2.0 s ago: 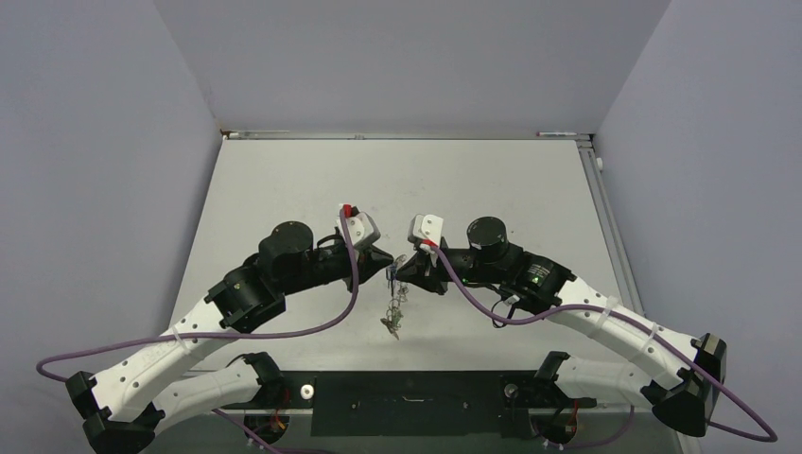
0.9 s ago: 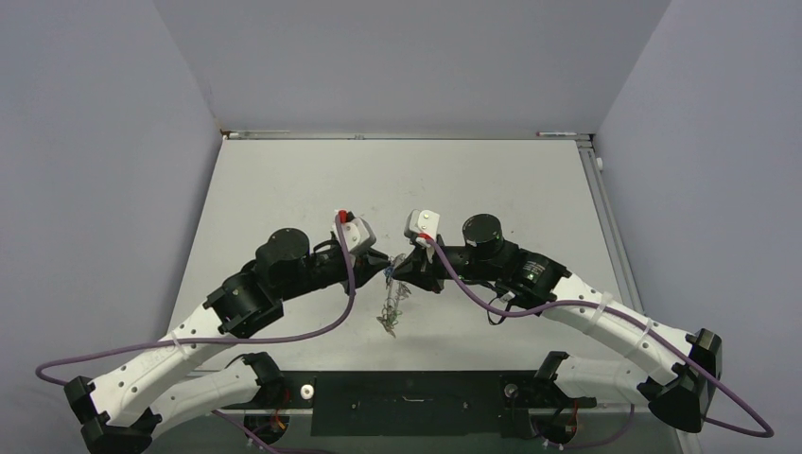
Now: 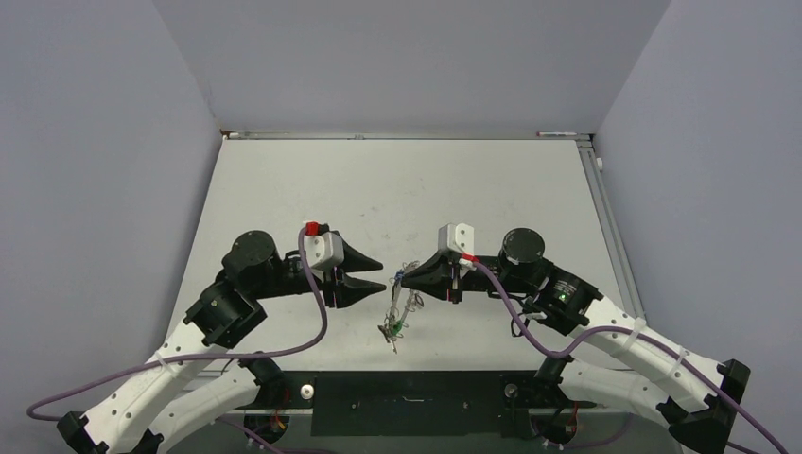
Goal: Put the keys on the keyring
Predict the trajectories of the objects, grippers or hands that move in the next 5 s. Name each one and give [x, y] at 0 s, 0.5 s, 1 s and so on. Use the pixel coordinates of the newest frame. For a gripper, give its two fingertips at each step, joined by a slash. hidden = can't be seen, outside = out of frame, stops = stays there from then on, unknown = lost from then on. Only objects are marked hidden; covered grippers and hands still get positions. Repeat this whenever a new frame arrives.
large metal keyring with tagged keys: [400, 301] [401, 302] [399, 305] [400, 305] [397, 307] [396, 307] [392, 299] [395, 299] [396, 289] [398, 282] [401, 280]
robot's left gripper: [383, 266]/[386, 284] [395, 277]/[395, 288] [399, 280]/[399, 283] [395, 281]/[395, 283] [392, 282]/[392, 285] [388, 277]/[390, 288] [384, 272]/[386, 288] [387, 278]/[388, 281] [390, 267]/[390, 270] [392, 255]/[393, 258] [391, 254]/[394, 268]
robot's right gripper: [402, 282]/[402, 277] [400, 287]/[400, 282] [399, 287]/[399, 282] [402, 287]/[402, 264] [392, 285]/[391, 275] [389, 285]/[389, 281] [390, 283]/[390, 278] [390, 282]/[390, 278] [396, 267]/[397, 262] [398, 253]/[400, 249] [400, 249]/[401, 245]

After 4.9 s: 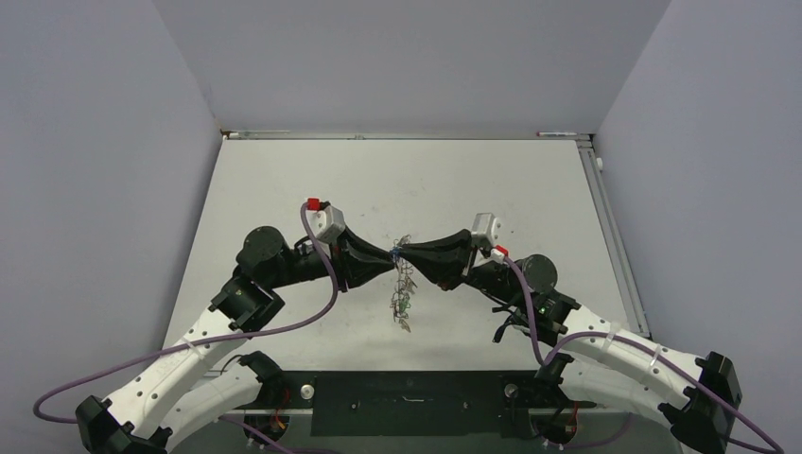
large metal keyring with tagged keys: [402, 281] [397, 286] [392, 307] [390, 305] [388, 303] [386, 300] [385, 295] [385, 294] [388, 302] [390, 311] [391, 315]
robot's left gripper: [392, 255]/[394, 263] [375, 254]/[379, 272] [379, 266]/[381, 282] [384, 271]/[384, 283] [386, 273]/[386, 280] [387, 274]/[387, 277] [383, 271]/[384, 273] [382, 278]/[382, 280] [385, 294]/[385, 296] stops
robot's right gripper: [400, 250]/[401, 246] [396, 266]/[397, 261] [390, 278]/[390, 273] [387, 277]/[387, 272] [385, 277]/[385, 272] [385, 276]/[385, 271] [385, 274]/[386, 267] [387, 283]/[388, 254] [391, 296]/[390, 279] [386, 296]/[384, 281] [383, 297]/[382, 286]

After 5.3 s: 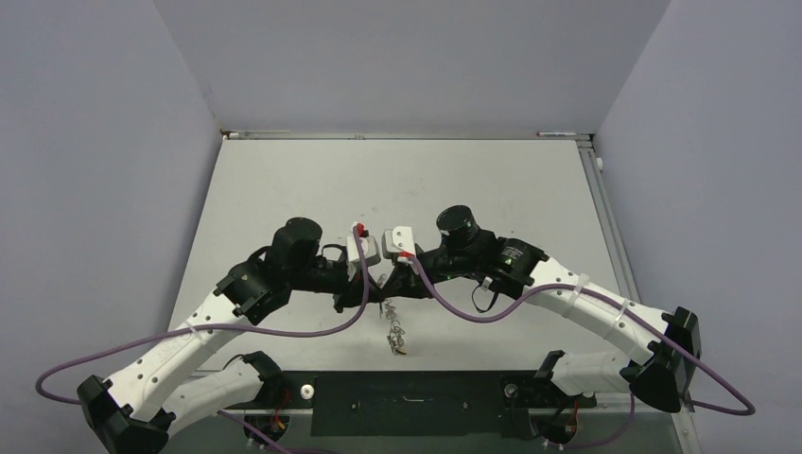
large metal keyring with tagged keys: [391, 315] [391, 309] [396, 297] [395, 298] [394, 299] [394, 298] [395, 292] [397, 286] [399, 274] [399, 281] [391, 292]
robot's left gripper: [385, 295]/[385, 298] [380, 276]/[384, 301] [373, 265]/[379, 288] [382, 268]/[385, 284] [385, 275]/[386, 280] [385, 275]/[386, 282] [385, 275]/[385, 278] [387, 267]/[388, 270] [383, 263]/[386, 280] [380, 258]/[384, 273] [385, 263]/[386, 267]
robot's right gripper: [383, 295]/[382, 291] [386, 292]/[385, 288] [393, 277]/[394, 272] [391, 277]/[392, 272] [392, 280]/[392, 275] [391, 280]/[391, 275] [389, 273]/[390, 268] [393, 258]/[394, 254] [395, 249]/[397, 244] [391, 260]/[392, 256] [386, 265]/[387, 260]

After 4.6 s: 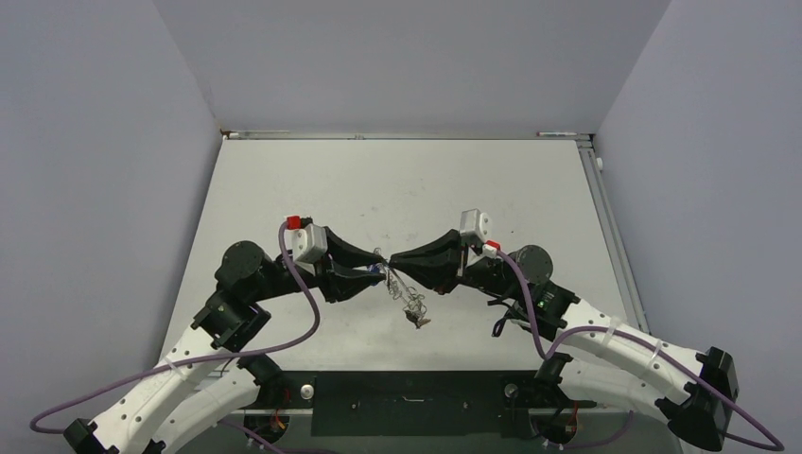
large metal keyring with tagged keys: [400, 285] [387, 295] [385, 298] [384, 301] [388, 308] [388, 308] [387, 308] [386, 301] [392, 290] [391, 281] [385, 285]
robot's left gripper: [382, 258]/[385, 273] [385, 264]/[386, 267] [382, 271]/[383, 273] [379, 280]/[380, 283] [382, 284]/[383, 286] [381, 285]/[382, 288] [380, 285]/[380, 288] [371, 266]/[377, 294] [377, 263]/[382, 296] [380, 253]/[389, 282] [381, 254]/[389, 276]
robot's right gripper: [390, 261]/[391, 257] [386, 265]/[387, 261] [388, 276]/[392, 249] [389, 290]/[389, 272] [384, 289]/[383, 279] [381, 287]/[381, 283] [380, 290]/[380, 285] [381, 291]/[381, 286] [394, 266]/[394, 261] [385, 259]/[387, 254] [381, 262]/[382, 258]

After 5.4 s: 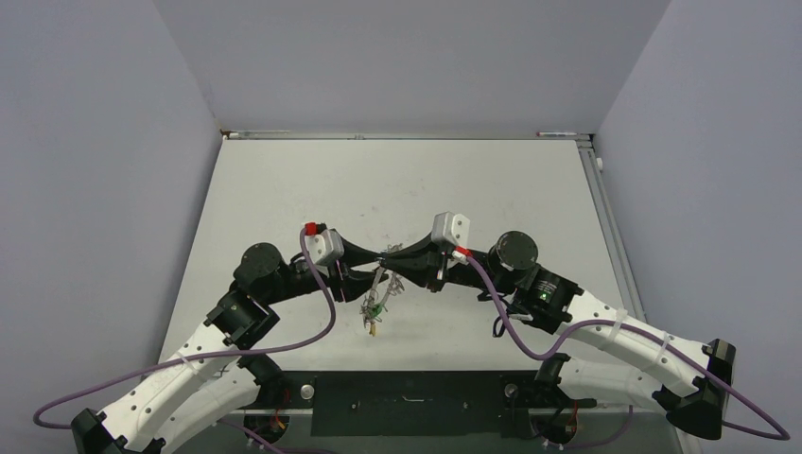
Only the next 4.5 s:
large metal keyring with tagged keys: [382, 286] [384, 283] [388, 269] [446, 255] [432, 288] [426, 289] [419, 290] stops
robot's left gripper: [382, 256]/[388, 273] [379, 259]/[380, 262] [381, 243]/[382, 246] [447, 236]/[449, 238] [398, 279]/[399, 281] [376, 286]/[378, 288] [337, 258]/[371, 276] [273, 218]/[319, 230] [266, 227]/[312, 230] [274, 227]/[319, 233]
robot's right gripper: [381, 263]/[382, 258] [390, 263]/[392, 259] [423, 260]/[445, 234] [486, 227]/[518, 222] [493, 231]/[525, 230] [482, 234]/[514, 231] [478, 235]/[517, 231] [472, 222]/[511, 219] [466, 242]/[504, 240] [461, 240]/[499, 237]

